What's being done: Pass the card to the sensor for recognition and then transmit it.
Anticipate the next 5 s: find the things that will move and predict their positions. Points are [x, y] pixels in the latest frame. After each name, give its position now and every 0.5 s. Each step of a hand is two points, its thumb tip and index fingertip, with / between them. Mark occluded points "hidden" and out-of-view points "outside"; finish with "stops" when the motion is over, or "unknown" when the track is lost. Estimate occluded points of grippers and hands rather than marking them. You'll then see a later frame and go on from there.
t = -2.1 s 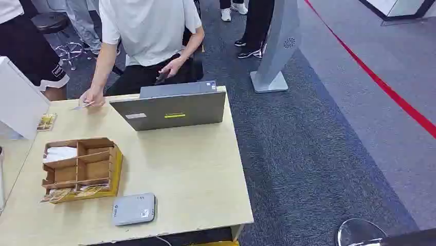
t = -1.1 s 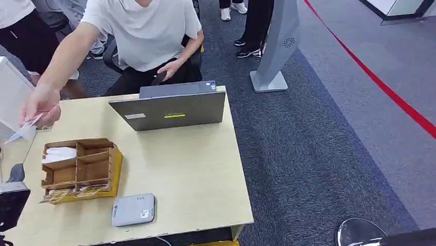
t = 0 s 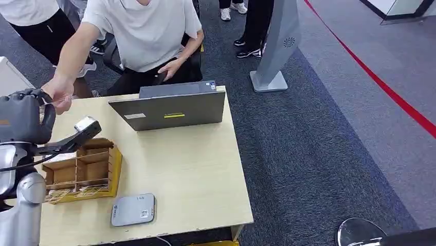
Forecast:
white ID card: [53, 103] [54, 102] [84, 138] [100, 178] [113, 199] [119, 199] [110, 182] [62, 117] [46, 90] [78, 107] [104, 112]
black smartphone: [159, 78] [156, 77] [145, 78] [140, 80] [137, 81] [134, 82] stops
robot hand: [50, 105]/[47, 97] [53, 105]/[49, 96] [82, 141]/[78, 133] [102, 179]/[98, 171] [119, 200]/[118, 191] [124, 200]/[124, 191] [116, 183]/[116, 174] [66, 118]/[64, 109] [42, 90]/[33, 64] [65, 120]/[53, 71] [90, 171]/[88, 124]
human hand on the left: [49, 101]/[46, 107] [80, 76]/[75, 80] [129, 76]/[122, 81] [137, 89]/[133, 93] [135, 92]/[130, 96] [131, 86]/[125, 90] [127, 79]/[120, 84] [128, 79]/[121, 83] [130, 80]/[123, 84] [129, 78]/[123, 84] [129, 75]/[125, 82]
human hand on the right: [159, 71]/[164, 80] [161, 71]/[164, 78] [148, 68]/[153, 80] [139, 66]/[140, 78] [144, 70]/[145, 81] [146, 78]/[148, 86] [141, 78]/[142, 85] [85, 62]/[87, 75] [47, 77]/[52, 89] [84, 98]/[86, 103] [115, 94]/[119, 100]

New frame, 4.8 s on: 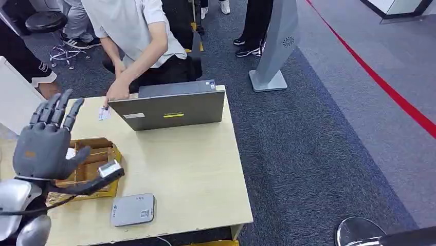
black smartphone: [131, 82] [133, 79] [142, 73] [141, 76] [138, 81] [140, 81] [143, 80] stops
robot hand: [88, 149]/[81, 101] [92, 205]/[99, 160] [82, 209]/[82, 162] [85, 208]/[82, 163] [92, 207]/[87, 163] [93, 205]/[86, 162] [86, 205]/[77, 162] [86, 200]/[80, 173] [87, 195]/[84, 183] [87, 193]/[84, 183] [90, 185]/[88, 176]
human hand on the left: [128, 76]/[123, 83] [131, 73]/[127, 81] [140, 65]/[138, 77] [141, 69]/[139, 81] [140, 75]/[138, 88] stops
human hand on the right: [106, 105]/[109, 109] [130, 77]/[135, 88] [140, 71]/[145, 80] [143, 74]/[149, 82] [144, 80]/[151, 85] [144, 79]/[151, 85] [144, 77]/[151, 84] [144, 77]/[151, 84] [144, 77]/[151, 84] [125, 70]/[126, 79] [104, 82]/[106, 95]

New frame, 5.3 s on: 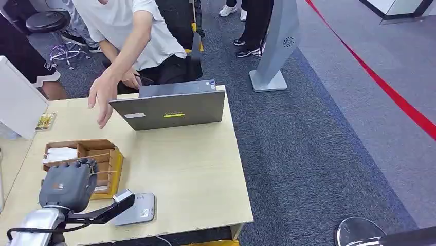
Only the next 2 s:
yellow printed card: [99, 173] [82, 118] [51, 82] [57, 94] [80, 113]
robot hand: [94, 175]/[94, 165] [74, 121]/[74, 112] [46, 88]/[40, 71] [49, 111]/[27, 64] [42, 151]/[3, 99]
human hand on the right: [91, 106]/[99, 124] [80, 94]/[80, 109] [58, 77]/[51, 85] [65, 88]/[62, 95] [82, 107]/[80, 114]

